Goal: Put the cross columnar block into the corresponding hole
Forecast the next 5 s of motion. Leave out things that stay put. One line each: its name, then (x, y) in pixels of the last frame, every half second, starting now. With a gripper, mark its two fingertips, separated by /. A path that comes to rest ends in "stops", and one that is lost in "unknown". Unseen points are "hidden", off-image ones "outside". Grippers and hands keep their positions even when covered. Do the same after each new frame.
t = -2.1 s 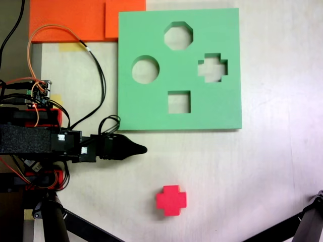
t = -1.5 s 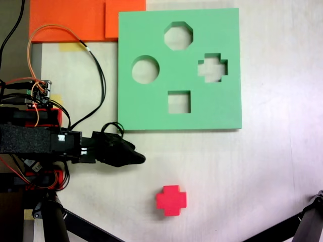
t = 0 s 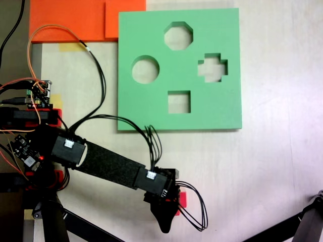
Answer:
red cross-shaped block: (172, 200) (172, 200) (172, 196) (165, 173) (186, 112) (204, 79) (209, 70) (210, 68) (211, 65) stops
black robot gripper: (167, 190)/(166, 232) (172, 188)/(172, 220) (173, 185)/(172, 209) (167, 159)/(163, 182) (183, 97)/(179, 124) (199, 66)/(196, 92) (203, 59)/(201, 85) (204, 56)/(201, 82) (204, 54)/(201, 79) stops

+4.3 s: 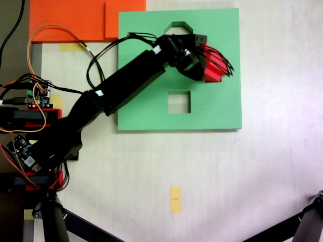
red cross-shaped block: (212, 63) (212, 63) (212, 63) (211, 64) (206, 62) (205, 61) (207, 62) (210, 63) (212, 64) stops
black robot gripper: (204, 52)/(201, 77) (204, 52)/(202, 77) (204, 52)/(202, 78) (204, 53)/(201, 78) (201, 51)/(196, 77) (204, 51)/(199, 78) (210, 54)/(208, 80) (212, 54)/(212, 79) (214, 53)/(216, 79) stops

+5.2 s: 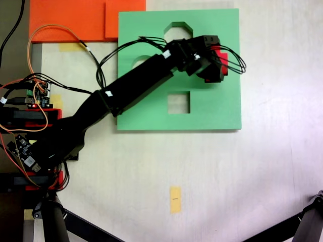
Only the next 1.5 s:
black robot gripper: (216, 52)/(218, 79) (201, 63)/(204, 106) (176, 106)/(187, 135) (157, 146)/(170, 158)

